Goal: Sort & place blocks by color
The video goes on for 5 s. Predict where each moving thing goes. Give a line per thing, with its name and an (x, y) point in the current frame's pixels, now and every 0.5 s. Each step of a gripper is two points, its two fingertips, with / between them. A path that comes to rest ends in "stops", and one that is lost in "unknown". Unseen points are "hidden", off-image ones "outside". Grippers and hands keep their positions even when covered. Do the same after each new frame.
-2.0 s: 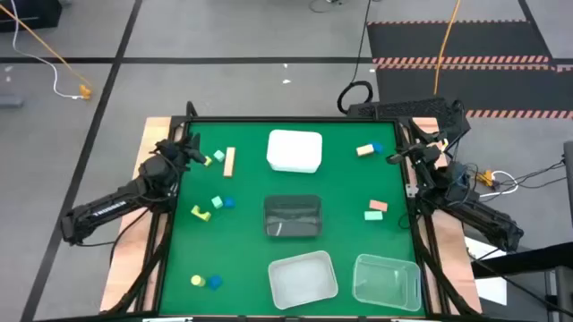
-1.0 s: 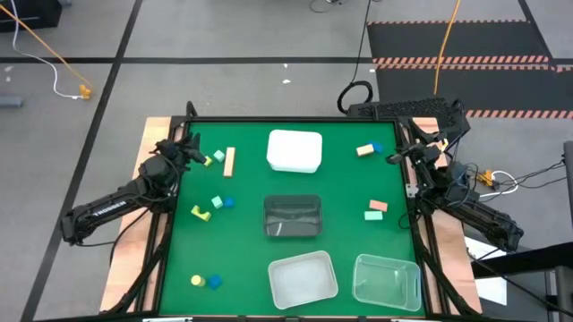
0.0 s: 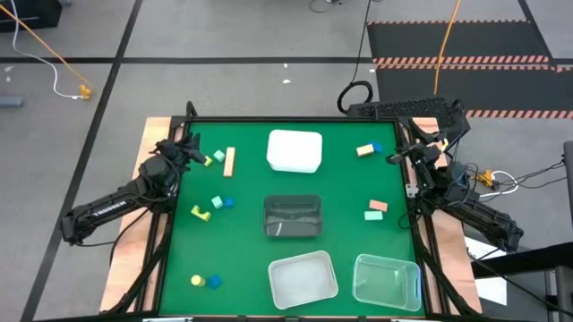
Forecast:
robot's right gripper: (395, 126)/(404, 121) (395, 126)/(404, 121) (395, 126)/(404, 121) (398, 125)/(401, 122) (402, 124)/(400, 123) (414, 118)/(413, 116) (417, 104)/(421, 101) (380, 98)/(388, 94) (358, 109)/(367, 102) (342, 112)/(352, 102) (354, 129)/(362, 119)

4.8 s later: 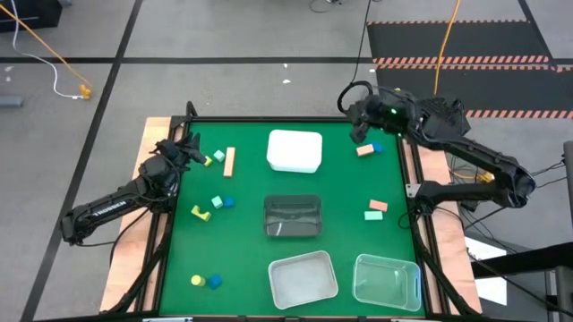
light pink rectangular block: (365, 150) (365, 150) hidden hidden hidden hidden (343, 105) (335, 117) (332, 172) (342, 244) (375, 279)
robot's right gripper: (347, 114)/(356, 103) (363, 149)/(367, 138) (359, 154)/(359, 142) (365, 160)/(365, 148) (366, 159)/(366, 154) (352, 138)/(357, 134) (343, 104)/(347, 101) (337, 110)/(340, 107) (321, 171)/(320, 168) (341, 252)/(341, 251) (380, 282)/(384, 281)

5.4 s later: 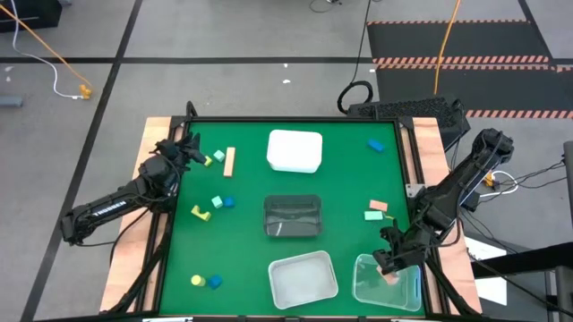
light pink rectangular block: (388, 275) (371, 284) stops
robot's right gripper: (384, 275)/(390, 274) (381, 279)/(390, 276) (355, 271)/(355, 267) (327, 215)/(329, 204) (327, 156)/(335, 149) (344, 137)/(354, 132) (364, 149)/(374, 148) (367, 147)/(380, 144) stops

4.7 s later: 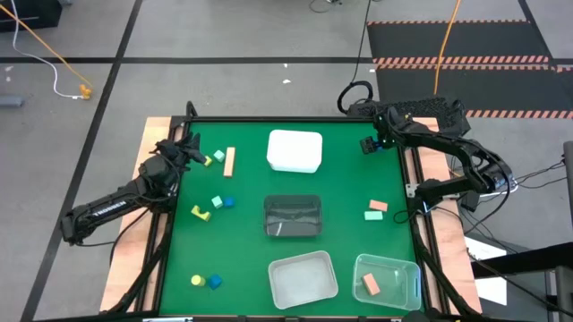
blue rectangular block: (375, 146) hidden hidden hidden (346, 117) (330, 112) (320, 123) (313, 130) (306, 137) (300, 144) (296, 151)
robot's right gripper: (367, 143)/(380, 139) (366, 143)/(379, 139) (364, 149)/(374, 145) (362, 146)/(367, 145) (340, 106)/(343, 105) (327, 116)/(328, 113) (311, 134)/(312, 130) (303, 136)/(305, 133) (298, 141)/(301, 139) stops

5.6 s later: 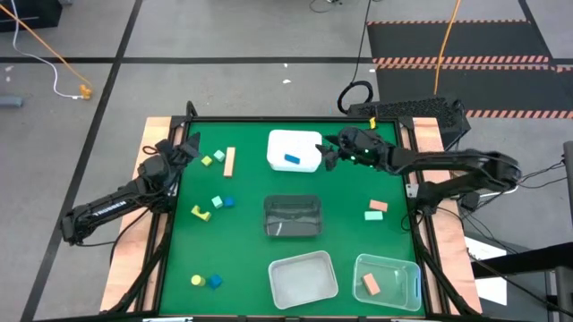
salmon pink rectangular block: (379, 206) (379, 206) hidden hidden hidden hidden (320, 182) (312, 158) (309, 165) (326, 223) (360, 270)
robot's left gripper: (198, 134)/(200, 133) (196, 127)/(195, 127) (202, 131)/(200, 131) (207, 136)/(205, 136) (210, 140)/(208, 139) (212, 144)/(209, 144) (213, 146)/(209, 149) (244, 145)/(246, 152) (271, 147)/(273, 153) (271, 148)/(274, 152) (273, 160)/(275, 163)
robot's right gripper: (315, 144)/(323, 137) (348, 175)/(356, 170) (371, 209)/(379, 199) (372, 208)/(380, 198) (372, 208)/(376, 202) (360, 207)/(364, 203) (315, 180)/(318, 177) (309, 156)/(311, 154) (308, 163)/(308, 160) (319, 229)/(318, 227) (363, 274)/(362, 269)

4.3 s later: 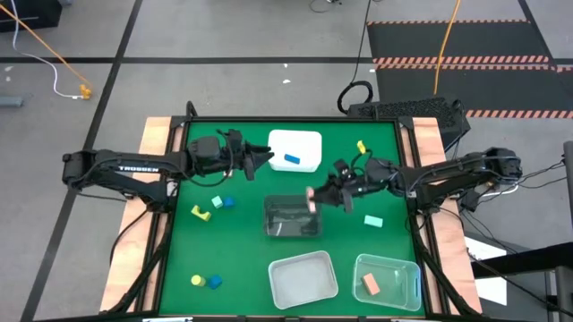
salmon pink rectangular block: (311, 199) (349, 258) (369, 272) (370, 270) stops
mint green rectangular block: (373, 221) hidden (373, 221) (373, 221) hidden hidden hidden hidden hidden (354, 217) (331, 187)
robot's left gripper: (271, 148)/(274, 153) (272, 152)/(275, 156) (273, 162)/(275, 166) (272, 161)/(275, 165) (272, 161)/(275, 165) (271, 164)/(274, 168) (269, 165)/(272, 170) (269, 165)/(272, 169) (269, 165)/(272, 169) (270, 163)/(273, 167) (274, 161)/(276, 167)
robot's right gripper: (309, 201)/(308, 198) (349, 267)/(348, 264) (373, 277)/(373, 271) (373, 277)/(373, 268) (363, 269)/(360, 257) (340, 227)/(340, 214) (362, 221)/(366, 210) (370, 225)/(374, 214) (374, 223)/(376, 215) (361, 220)/(362, 218) (322, 181)/(323, 180)

